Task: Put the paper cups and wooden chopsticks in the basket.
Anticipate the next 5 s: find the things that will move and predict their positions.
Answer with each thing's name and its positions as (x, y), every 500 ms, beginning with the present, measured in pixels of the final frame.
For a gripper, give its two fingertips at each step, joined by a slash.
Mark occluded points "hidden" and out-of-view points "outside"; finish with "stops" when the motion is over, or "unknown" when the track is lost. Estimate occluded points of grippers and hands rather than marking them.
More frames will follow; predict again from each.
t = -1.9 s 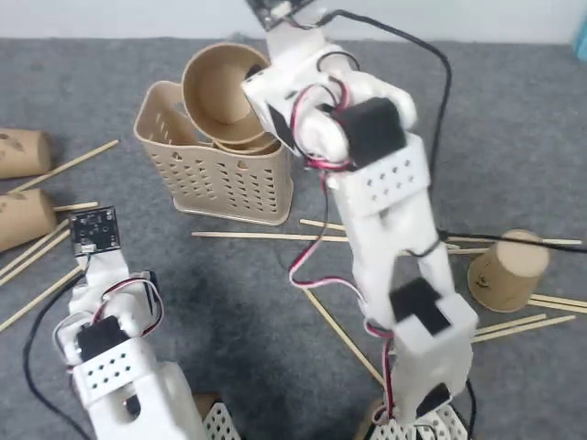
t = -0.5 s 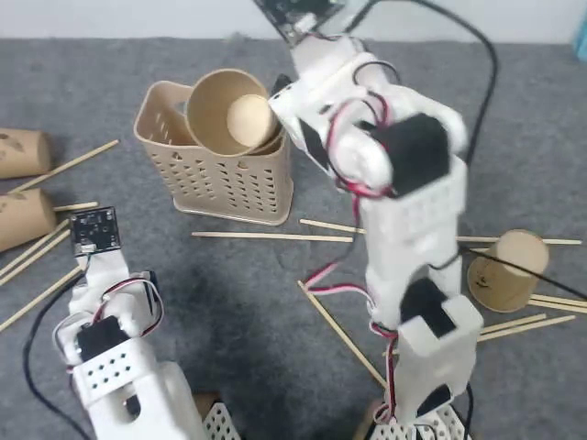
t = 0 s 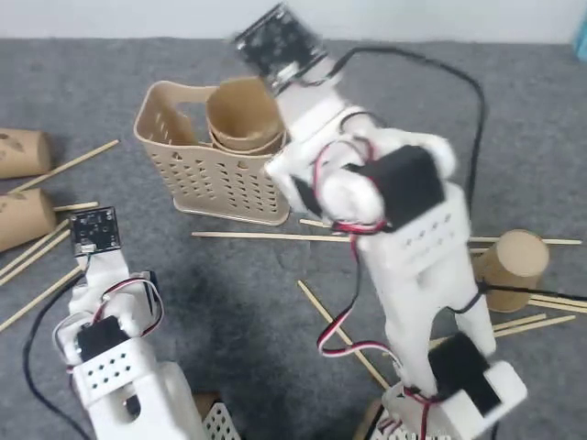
brown paper cup: (508, 272) (508, 272) (508, 272) (508, 273) (509, 274) (444, 244) (400, 252) (384, 256) (379, 257) (374, 264) (370, 266)
right gripper: (281, 147)/(291, 137) (293, 174)/(304, 167) (470, 207)/(479, 207) (556, 266)/(563, 272) (561, 280)/(569, 287) (470, 242)/(478, 244) (444, 239)/(453, 239) (416, 263)/(442, 253) (395, 279)/(431, 255) (393, 275)/(415, 250) (394, 269)/(404, 262)

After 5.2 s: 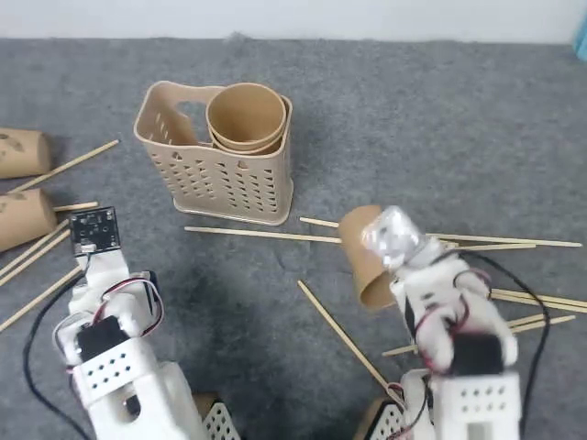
brown paper cup: (374, 258) (387, 245) (392, 199) (309, 126) (266, 106) (252, 119) (255, 116) (256, 115) (257, 115) (258, 115) (245, 113)
right gripper: (398, 266)/(407, 260) (409, 231)/(419, 228) (416, 189)/(427, 188) (339, 127)/(350, 123) (296, 111)/(307, 105) (278, 121)/(290, 114) (288, 111)/(302, 100) (295, 121)/(305, 112) (287, 150)/(296, 143) (279, 178)/(288, 174) (267, 119)/(275, 117)

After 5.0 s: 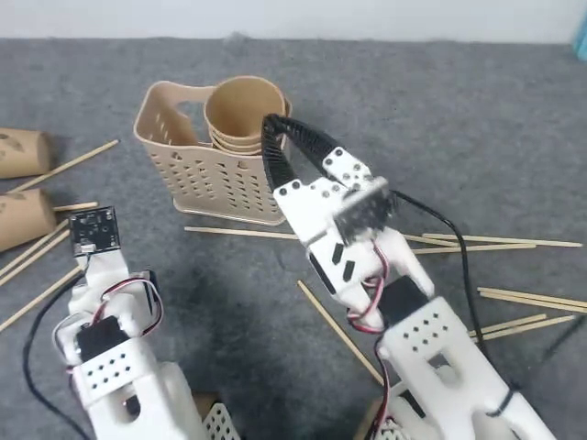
brown paper cup: (16, 221) (16, 221) (16, 221) (16, 221) (16, 221) (16, 221) (16, 221) (28, 214) (65, 205) (108, 208) (114, 208)
left gripper: (147, 295)/(139, 297) (147, 295)/(139, 297) (147, 295)/(139, 297) (119, 297)/(112, 301) (77, 301)/(70, 306) outside outside outside (32, 195)/(23, 185) (92, 184)/(77, 185) (97, 179)/(76, 187)
right gripper: (267, 119)/(275, 117) (295, 181)/(304, 178) (344, 258)/(353, 255) (388, 274)/(398, 271) (396, 281)/(406, 279) stops

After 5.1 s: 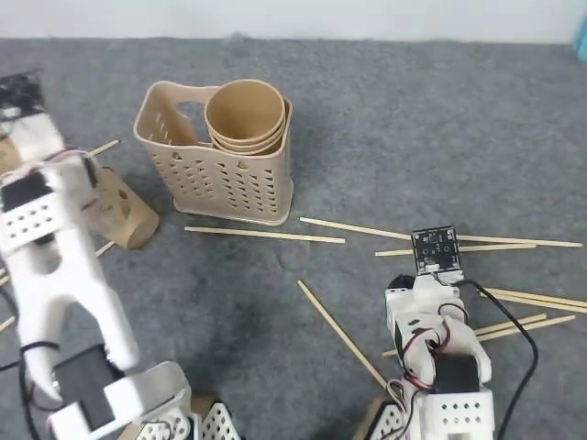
brown paper cup: (246, 120) (246, 120) (246, 120) (277, 123) (295, 126) (239, 132) (237, 139) stops
brown paper cup: (245, 115) (245, 115) (245, 115) (278, 118) (297, 121) (239, 126) (236, 133) stops
brown paper cup: (114, 208) (131, 222) (148, 236) (168, 260) (185, 281) (184, 281) (184, 281) (184, 281) (184, 281) (178, 280) (152, 276)
beige plastic basket: (217, 154) (217, 154) (217, 154) (239, 160) (252, 170) (219, 188) (214, 194) stops
left gripper: (95, 178)/(73, 187) (110, 194)/(93, 201) (125, 209)/(113, 215) (155, 243)/(137, 247) (179, 273)/(156, 275) (164, 272)/(142, 274) (137, 274)/(115, 278) (149, 282)/(126, 284) (164, 280)/(138, 280) (163, 280)/(146, 280) (138, 278)/(127, 280)

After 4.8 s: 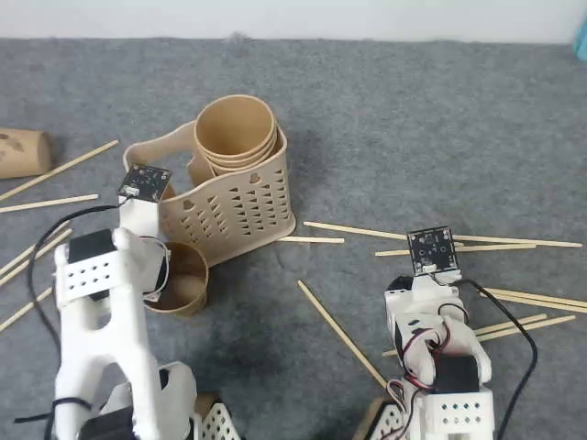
brown paper cup: (236, 137) (237, 139) (237, 139) (237, 139) (237, 139) (237, 139) (237, 139) (237, 139) (244, 136) (261, 129) (279, 122)
brown paper cup: (235, 131) (236, 134) (236, 134) (236, 134) (236, 134) (236, 134) (236, 134) (236, 134) (243, 131) (262, 123) (281, 115)
brown paper cup: (172, 279) (122, 271) (28, 233) (77, 123) (164, 54) (213, 95) (224, 110) (231, 121) (243, 124) (263, 117) (283, 109)
beige plastic basket: (213, 192) (214, 194) (214, 194) (214, 194) (214, 194) (214, 194) (214, 194) (214, 194) (218, 190) (230, 179) (241, 167)
left gripper: (161, 281)/(150, 281) (103, 273)/(93, 277) (15, 244)/(6, 249) (58, 146)/(50, 154) (136, 84)/(127, 93) (191, 112)/(181, 120) (203, 129)/(192, 135) (165, 144)/(154, 147) (143, 152)/(134, 153) (166, 150)/(157, 150) (190, 147)/(181, 147)

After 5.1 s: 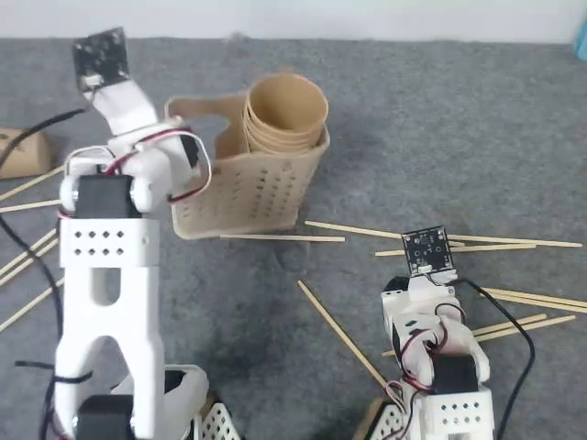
brown paper cup: (283, 120) (275, 116) (267, 112) (261, 120) (260, 115) stops
brown paper cup: (285, 114) (276, 110) (267, 106) (260, 115) (260, 109) stops
brown paper cup: (287, 107) (277, 104) (266, 100) (260, 109) (260, 103) stops
brown paper cup: (15, 153) (15, 153) (15, 153) (15, 153) hidden (15, 153) (15, 153) (15, 153) (16, 150) (32, 153) (52, 158)
wooden chopstick: (53, 173) (53, 173) (53, 173) (53, 173) (53, 173) (53, 173) (53, 173) (53, 173) (53, 173) (58, 179) (62, 184)
left gripper: (194, 147)/(185, 147) (194, 151)/(184, 151) (193, 156)/(182, 156) (187, 158)/(174, 163) (121, 151)/(112, 153) (28, 152)/(18, 158) outside outside outside outside (35, 161)/(21, 153)

